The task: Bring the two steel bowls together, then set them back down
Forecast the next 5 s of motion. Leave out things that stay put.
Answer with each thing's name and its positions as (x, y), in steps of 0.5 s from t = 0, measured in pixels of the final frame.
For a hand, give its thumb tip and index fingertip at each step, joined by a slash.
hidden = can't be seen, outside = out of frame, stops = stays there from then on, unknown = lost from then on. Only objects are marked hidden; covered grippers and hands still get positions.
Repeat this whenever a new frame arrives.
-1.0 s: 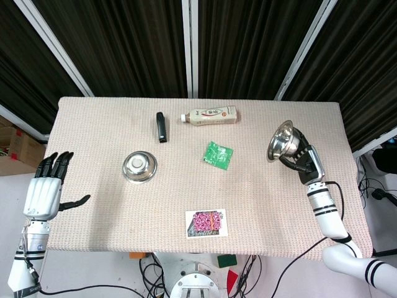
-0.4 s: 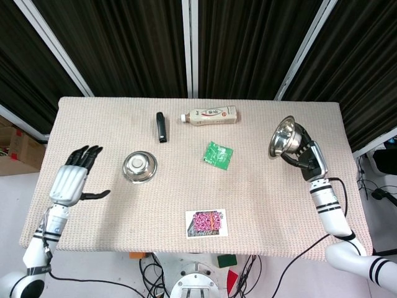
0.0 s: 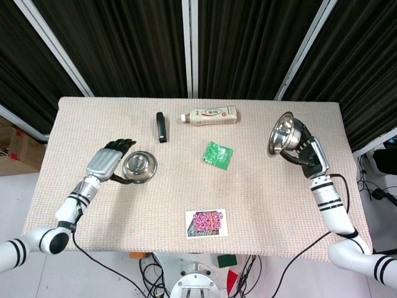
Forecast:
steel bowl: (140, 167) (140, 167) (141, 165) (148, 154) (151, 136) (176, 137) (195, 138) (185, 134) (185, 135) (187, 137) (195, 140)
steel bowl: (283, 134) (285, 134) (288, 133) (278, 137) (251, 145) (220, 140) (210, 135) (210, 136) (212, 137) (212, 138) (208, 137)
left robot hand: (133, 181)/(135, 142) (137, 181)/(146, 146) (135, 178)/(145, 150) (145, 169)/(147, 138) (152, 153)/(148, 120) (178, 156)/(173, 119) (196, 160)/(190, 122) (187, 154)/(181, 116) (186, 155)/(181, 117) (187, 156)/(182, 118) (194, 160)/(191, 121)
right robot hand: (281, 152)/(295, 120) (283, 152)/(297, 120) (287, 151)/(300, 119) (277, 154)/(288, 123) (250, 161)/(258, 130) (221, 156)/(228, 125) (208, 153)/(216, 123) (211, 154)/(217, 122) (213, 155)/(219, 123) (213, 155)/(219, 123) (206, 156)/(213, 125)

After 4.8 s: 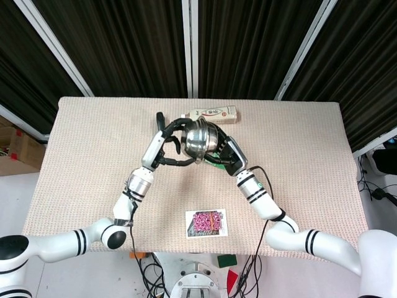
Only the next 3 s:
steel bowl: (195, 140) (195, 139) (176, 137) (131, 151) (109, 160) (114, 160) (114, 160)
steel bowl: (208, 137) (208, 137) (222, 137) (263, 158) (289, 174) (291, 179) (289, 181)
left robot hand: (194, 160)/(191, 121) (194, 160)/(191, 121) (175, 156)/(172, 119) (127, 168)/(129, 134) (101, 175)/(105, 139) (96, 173)/(88, 133) (91, 172)/(69, 133)
right robot hand: (206, 156)/(213, 125) (206, 155)/(213, 124) (221, 155)/(224, 121) (264, 176)/(264, 142) (291, 192)/(291, 156) (303, 196)/(310, 156) (313, 196)/(327, 155)

